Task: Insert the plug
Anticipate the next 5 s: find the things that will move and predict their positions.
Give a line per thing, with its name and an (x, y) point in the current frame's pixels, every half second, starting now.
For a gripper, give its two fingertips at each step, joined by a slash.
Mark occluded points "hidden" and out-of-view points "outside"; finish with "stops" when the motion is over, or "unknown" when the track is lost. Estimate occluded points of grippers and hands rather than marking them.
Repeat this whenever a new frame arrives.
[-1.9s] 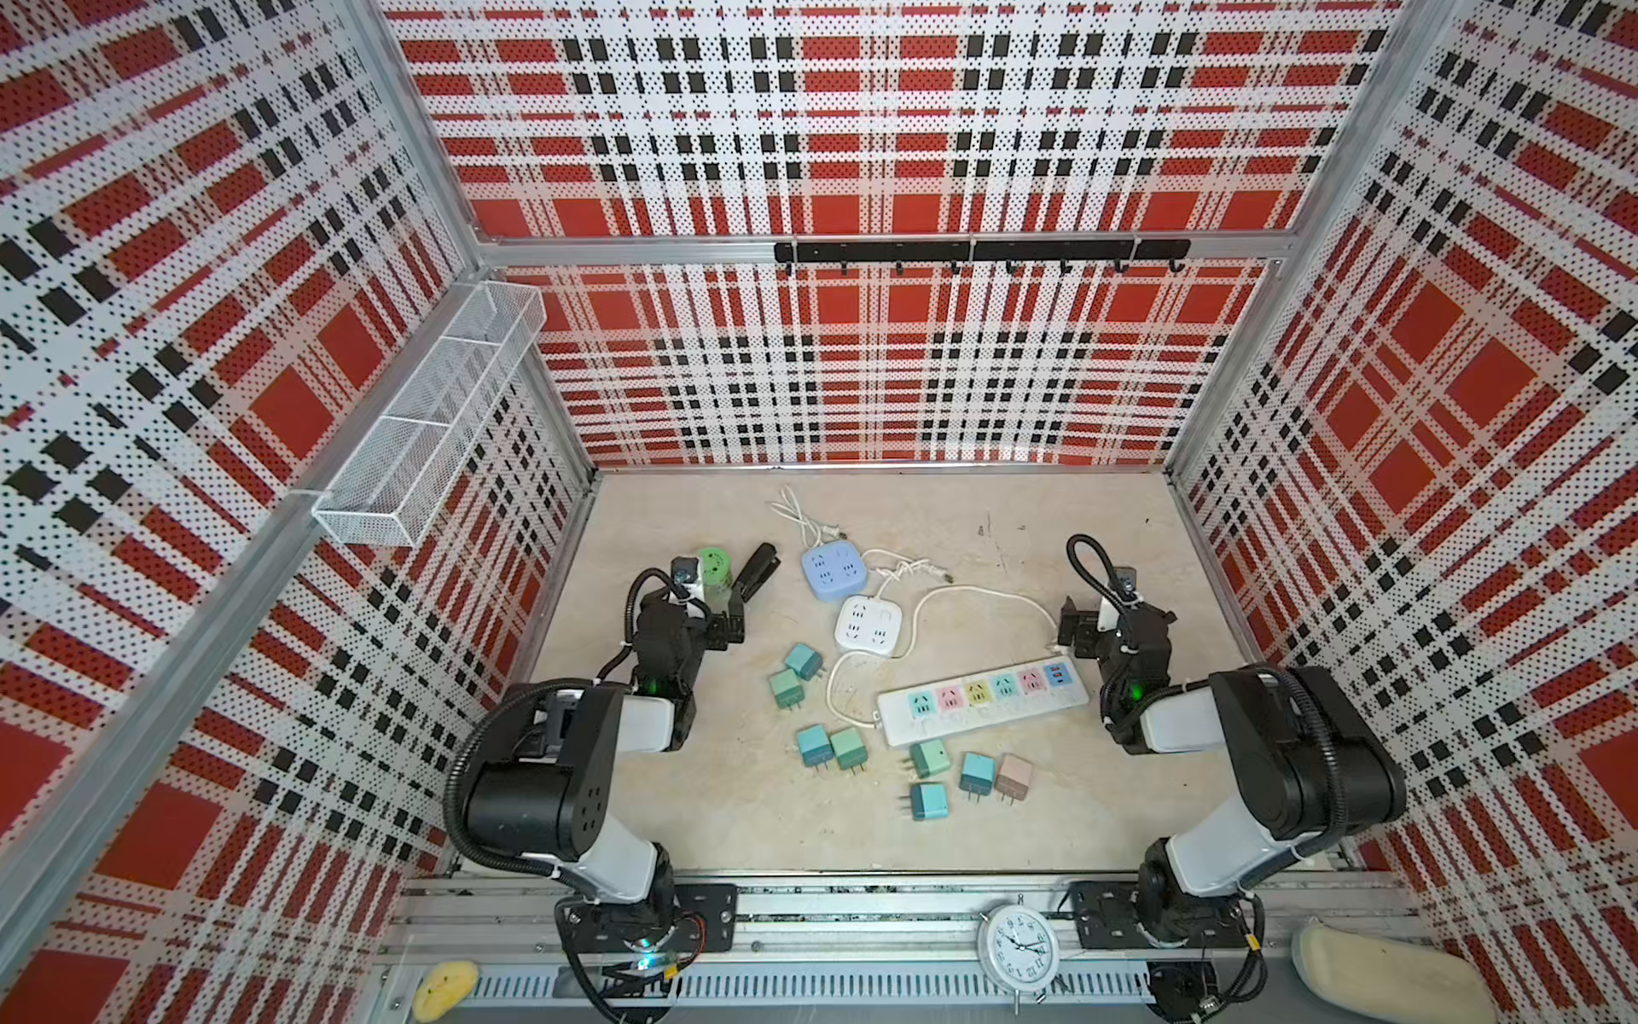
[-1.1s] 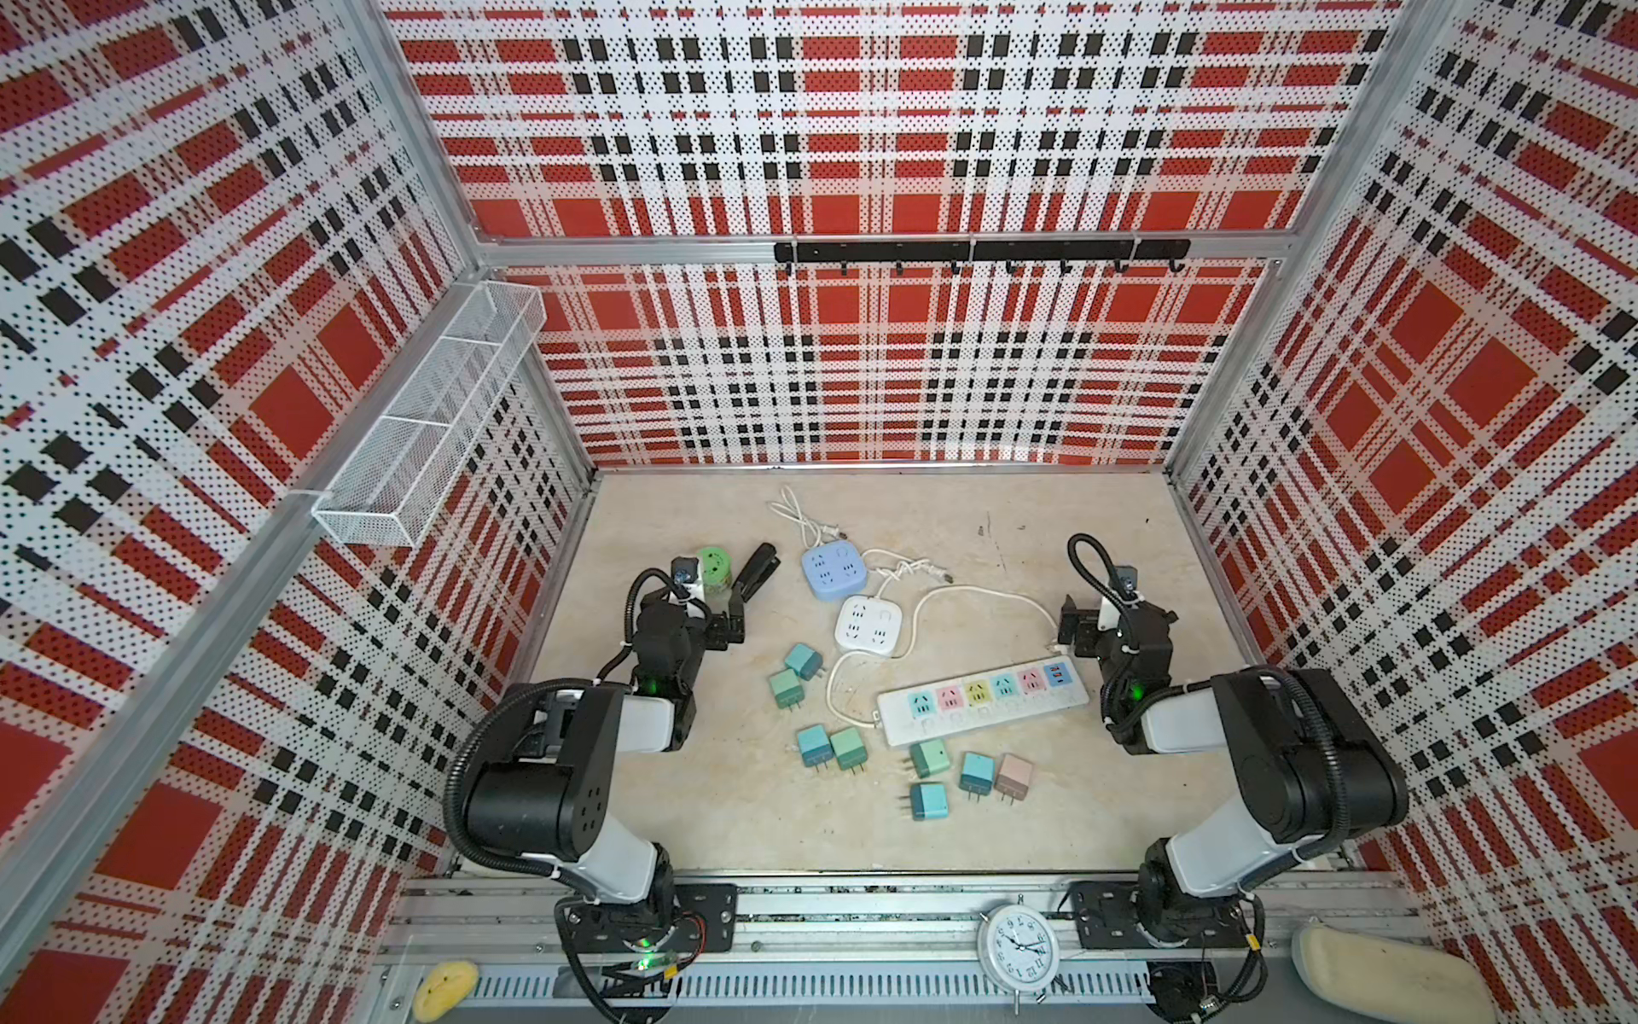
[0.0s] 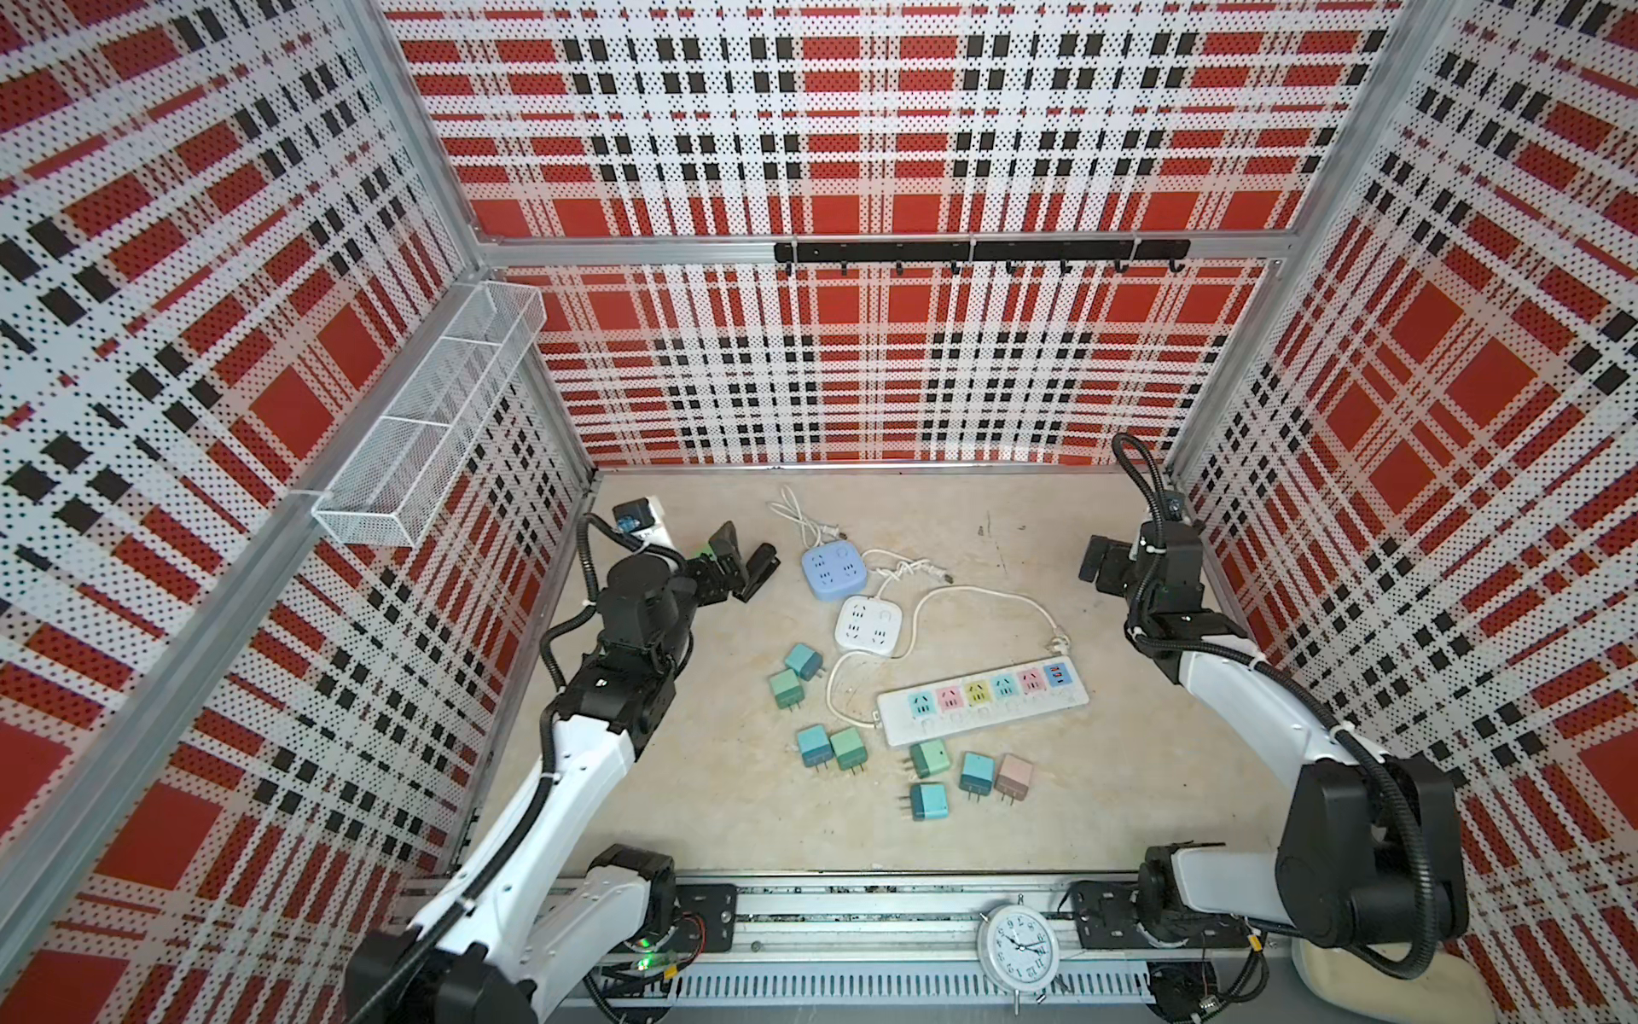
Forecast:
robot's left gripper: (663, 544)/(727, 527) (646, 591)/(694, 554) (705, 618)/(750, 581) (769, 672)/(833, 662) (790, 674)/(853, 668) (796, 679)/(859, 674) (844, 700)/(906, 699) (869, 694)/(929, 690) (851, 659)/(907, 650) (840, 670)/(904, 662) (847, 705)/(909, 693)
robot's right gripper: (1096, 542)/(1162, 557) (1116, 566)/(1183, 586) (1079, 590)/(1132, 619) (1036, 635)/(1083, 658) (1035, 640)/(1082, 663) (1032, 638)/(1077, 660) (1052, 664)/(1099, 690) (1031, 674)/(1075, 696) (1004, 672)/(1043, 695) (1027, 650)/(1080, 679) (1021, 647)/(1073, 670)

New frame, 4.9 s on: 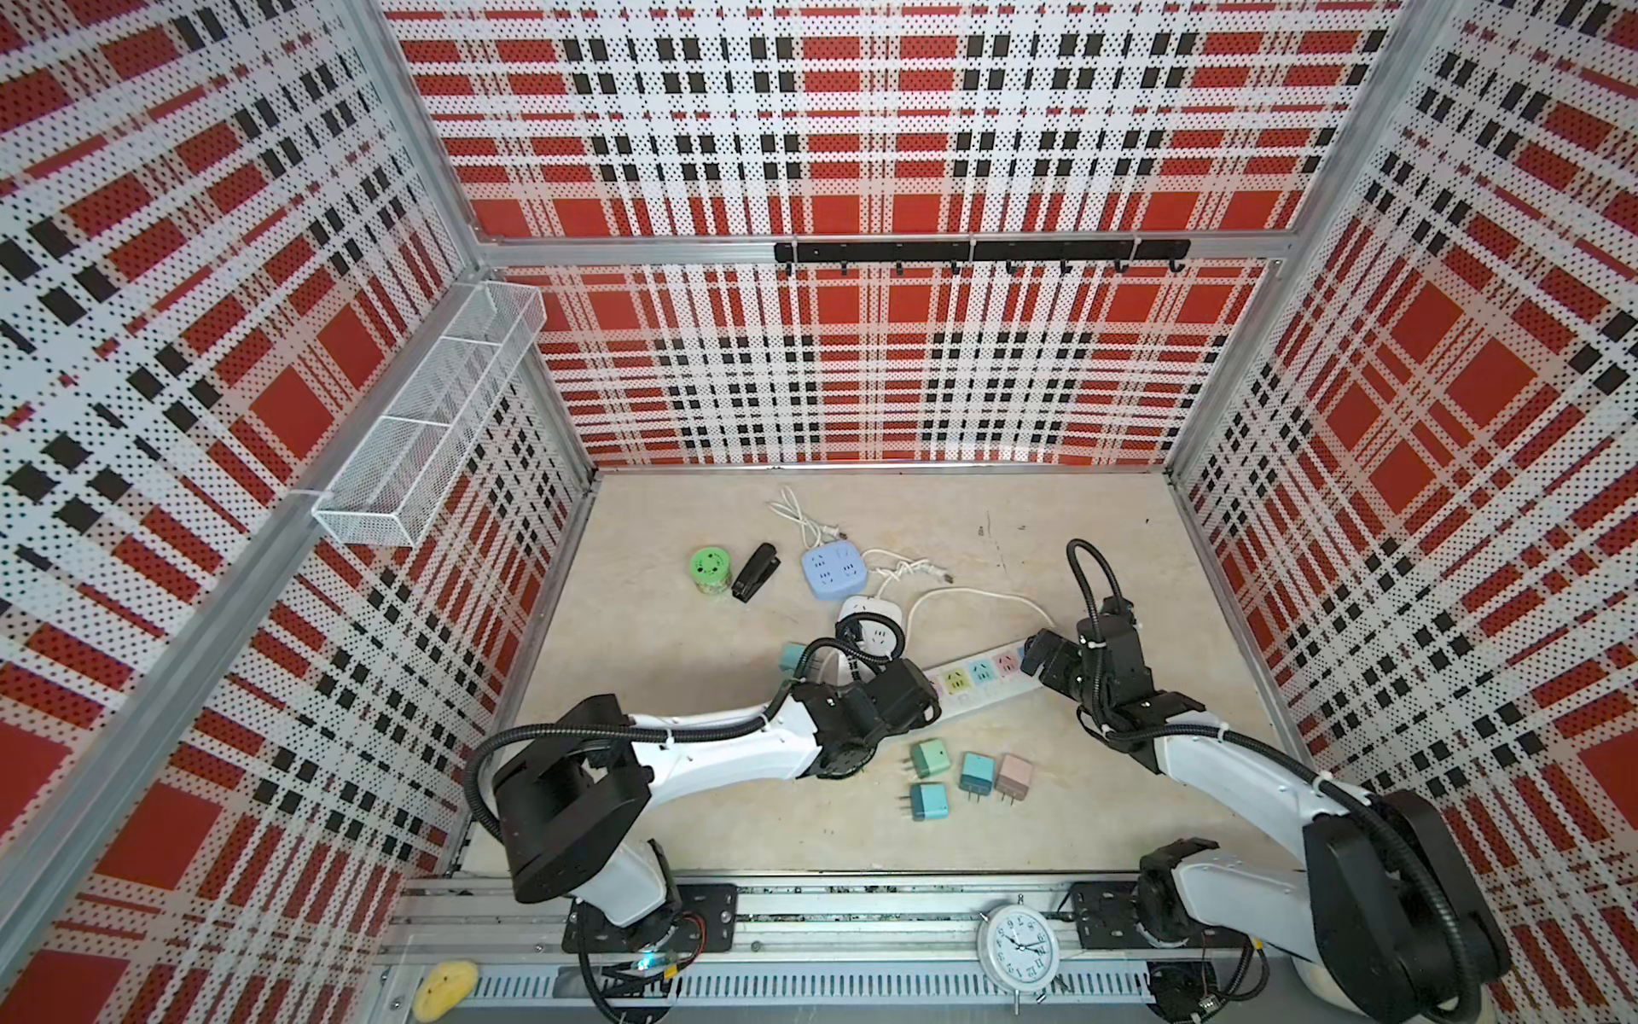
long white power strip: (967, 686) (962, 688) (958, 689) (941, 689) (926, 685) stops
robot's left gripper: (845, 700)/(908, 690) (851, 716)/(912, 703) (853, 706)/(911, 688) (842, 651)/(896, 633) (853, 624)/(908, 613) (843, 622)/(898, 614) (825, 606)/(893, 604) (713, 678)/(783, 678) (696, 689)/(766, 688) stops
robot's right gripper: (1029, 642)/(1081, 668) (1012, 642)/(1059, 664) (1011, 643)/(1056, 665) (1006, 655)/(1049, 679) (986, 677)/(1026, 700) (974, 669)/(1015, 690) (998, 661)/(1043, 679) (1003, 742)/(1053, 749) (1004, 762)/(1047, 767) (998, 768)/(1037, 772) (995, 774)/(1036, 777)

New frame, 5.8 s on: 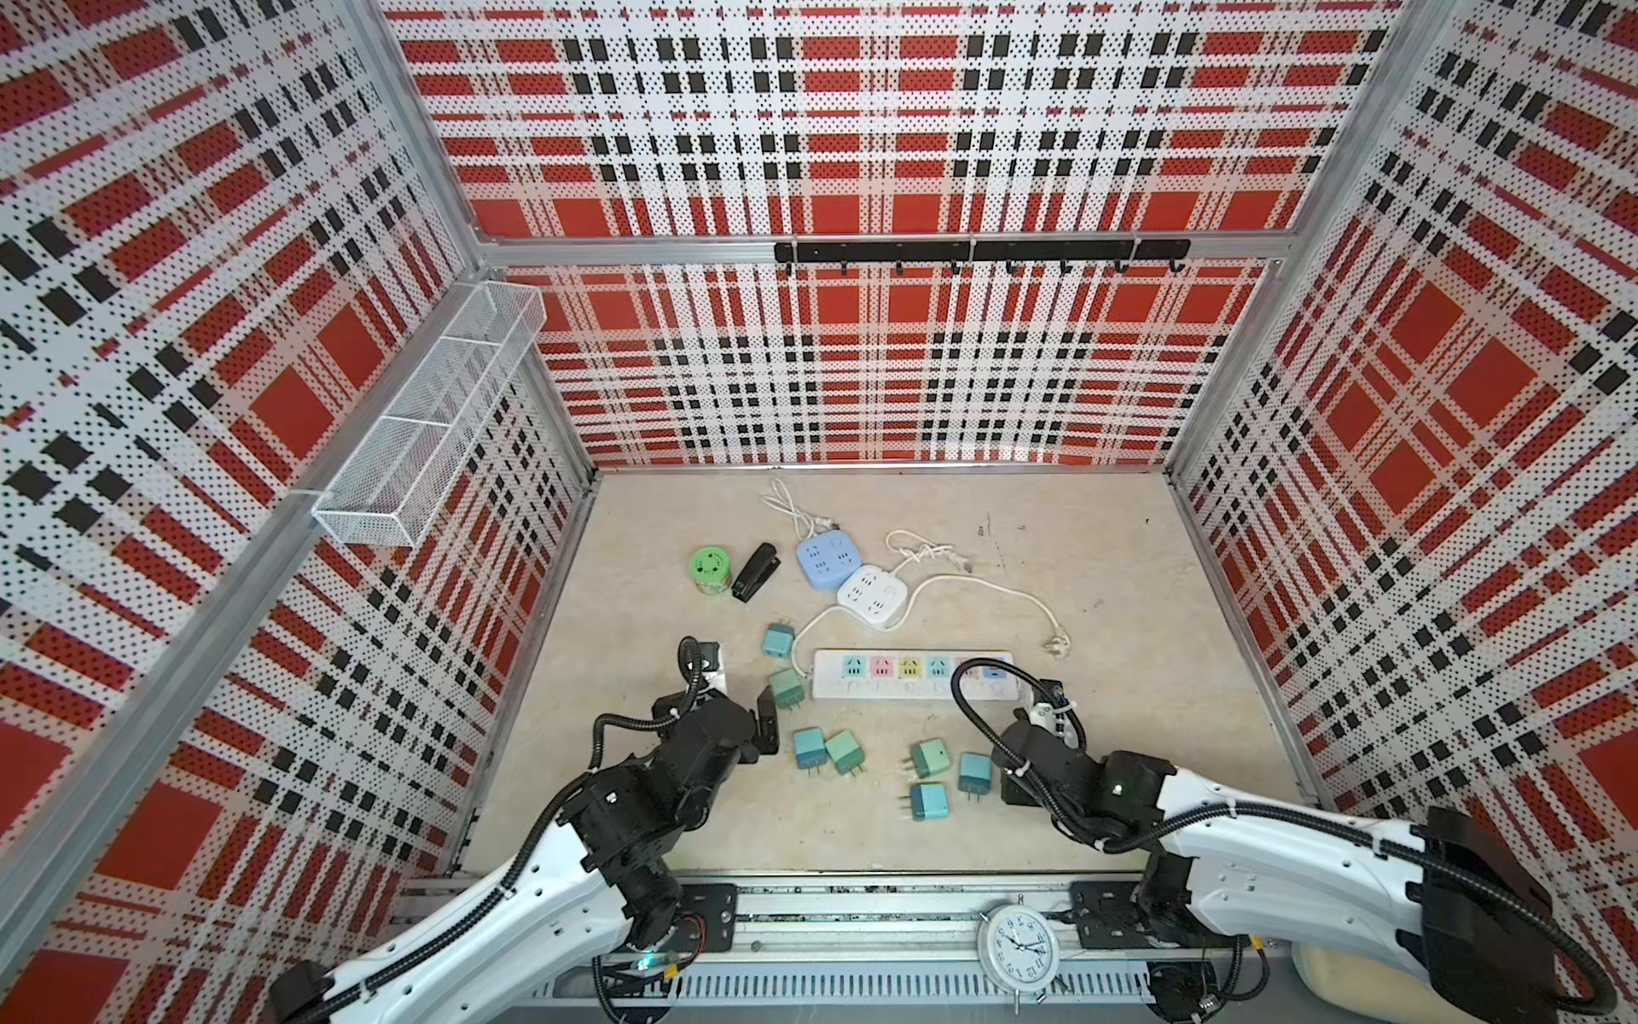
pink plug adapter: hidden hidden (1007, 700) (1001, 701) (984, 702) (968, 697) (965, 709) (965, 724) (961, 718) (906, 673) hidden
robot's left gripper: (699, 692)/(768, 692) (730, 646)/(796, 649) (796, 623)/(857, 648) (844, 629)/(903, 671) (857, 637)/(915, 686) (879, 662)/(932, 715) (910, 678)/(959, 733) (934, 689)/(967, 727) (959, 704)/(969, 715) (880, 642)/(895, 653) (879, 655)/(890, 671)
robot's right gripper: (1002, 757)/(1030, 759) (994, 711)/(1021, 708) (982, 698)/(1007, 689) (987, 695)/(1011, 686) (962, 710)/(985, 692) (946, 704)/(968, 680) (941, 728)/(959, 699) (938, 734)/(955, 703) (938, 727)/(957, 696) (952, 714)/(1007, 660) (1039, 629)/(1107, 623)

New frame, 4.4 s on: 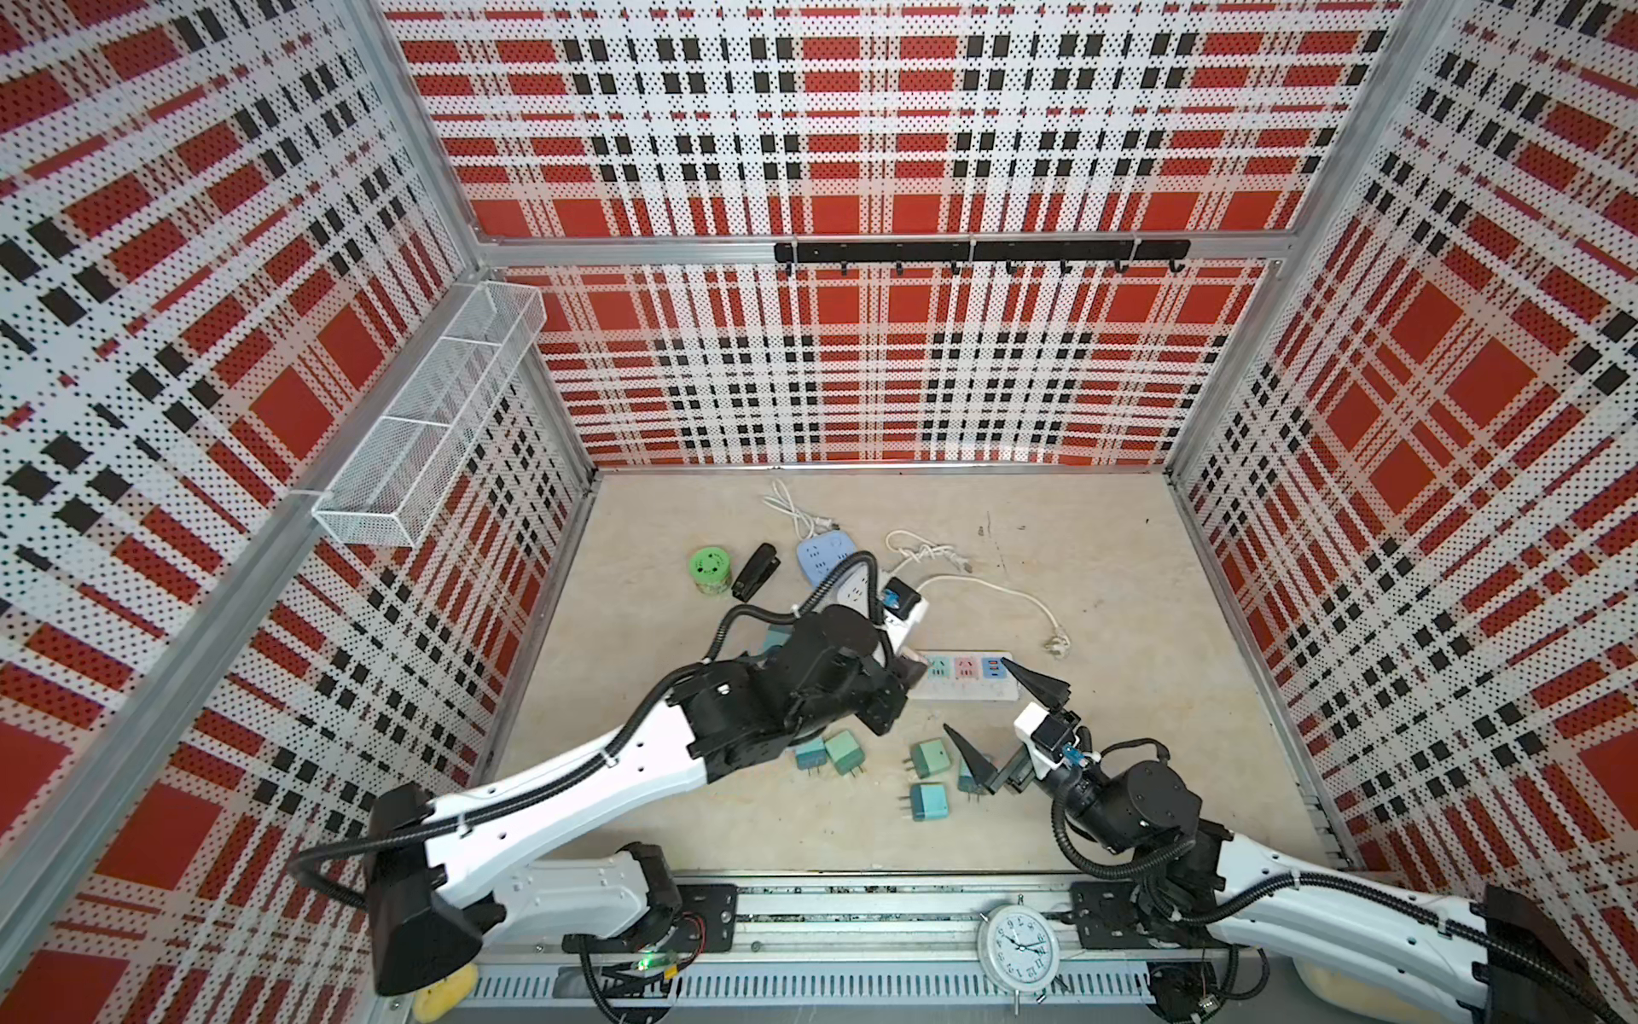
robot's left gripper: (906, 656)/(920, 668) (863, 646)/(876, 660) (921, 677)/(928, 695) (946, 667)/(950, 684) (985, 657)/(988, 674) (987, 658)/(989, 674) (982, 659)/(983, 675) stops
robot's right gripper: (946, 724)/(998, 664) (1023, 637)/(1091, 624) (1064, 628)/(1123, 638) (1081, 619)/(1138, 637) (1096, 627)/(1152, 648) stops

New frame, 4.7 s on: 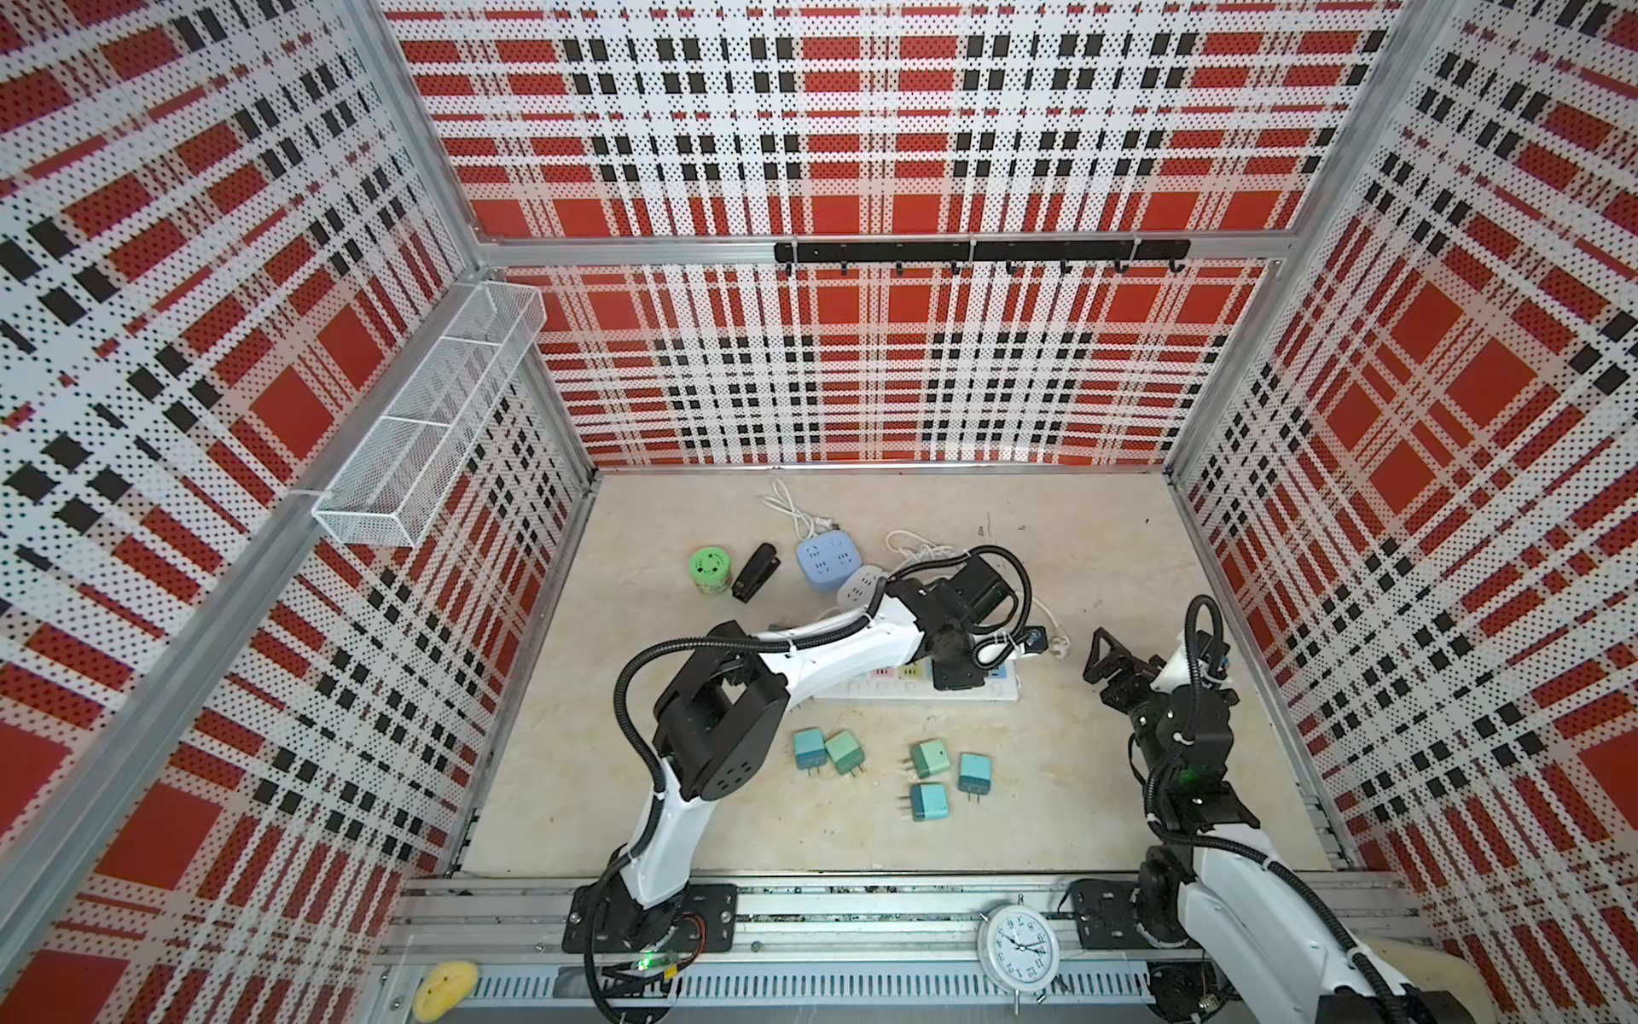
robot's left gripper: (975, 657)/(977, 673) (973, 656)/(975, 672) (971, 656)/(973, 672) (980, 660)/(982, 675) (978, 660)/(980, 675) (975, 659)/(977, 674) (963, 636)/(977, 693) (892, 593)/(941, 654) (726, 665)/(790, 682) stops
robot's right gripper: (1101, 632)/(1151, 657) (1100, 633)/(1149, 658) (1099, 633)/(1149, 658) (1099, 633)/(1149, 658) (1099, 633)/(1148, 658) (1099, 633)/(1149, 658) (1109, 636)/(1158, 669) (1111, 638)/(1160, 674) (1028, 659)/(1078, 673) (982, 746)/(1035, 741) (964, 771)/(1016, 762)

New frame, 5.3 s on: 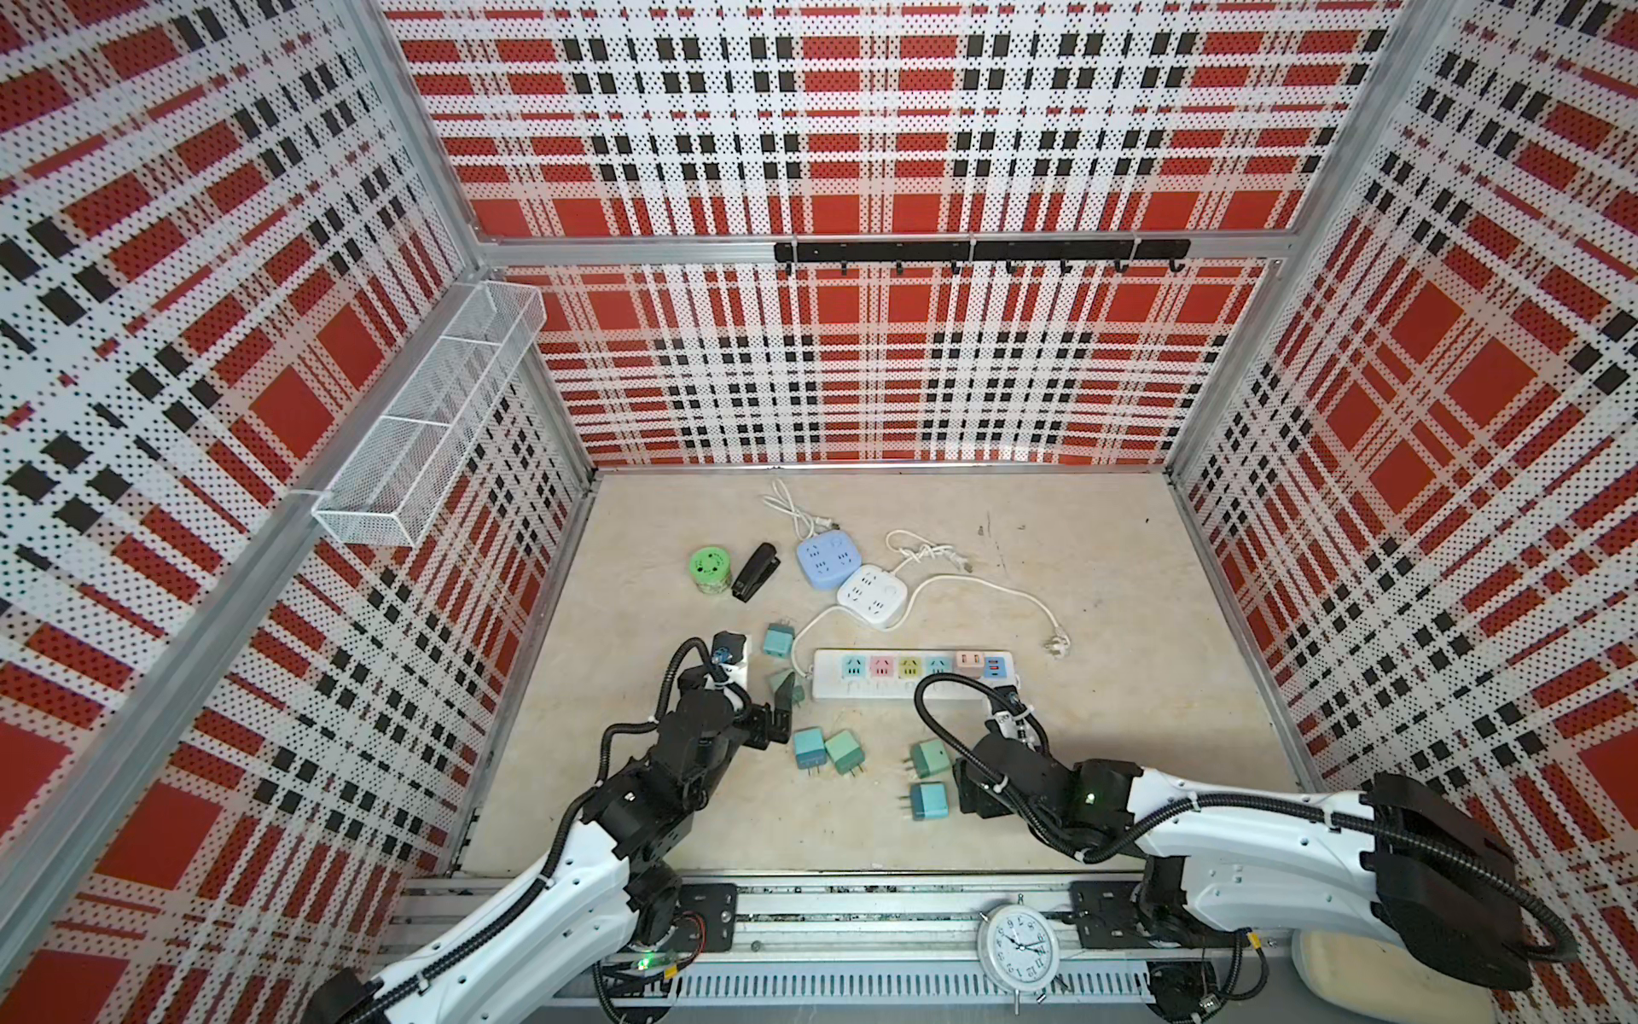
teal plug adapter: hidden hidden hidden hidden hidden hidden (985, 717) (952, 704) (934, 712) (944, 722) (942, 730)
robot's left gripper: (726, 662)/(790, 676) (729, 664)/(792, 679) (729, 665)/(793, 680) (730, 665)/(793, 680) (731, 666)/(794, 681) (735, 666)/(797, 682) (799, 632)/(846, 657) (864, 658)/(905, 697) (889, 683)/(925, 725) (907, 686)/(942, 729) (937, 702)/(959, 733)
robot's right gripper: (955, 767)/(1008, 759) (948, 771)/(1000, 761) (963, 768)/(1001, 761) (955, 776)/(992, 768) (956, 775)/(984, 770) (960, 767)/(985, 763) (968, 716)/(993, 705) (935, 711)/(955, 688) (916, 724)/(932, 699) (925, 734)/(942, 706) (923, 744)/(939, 715)

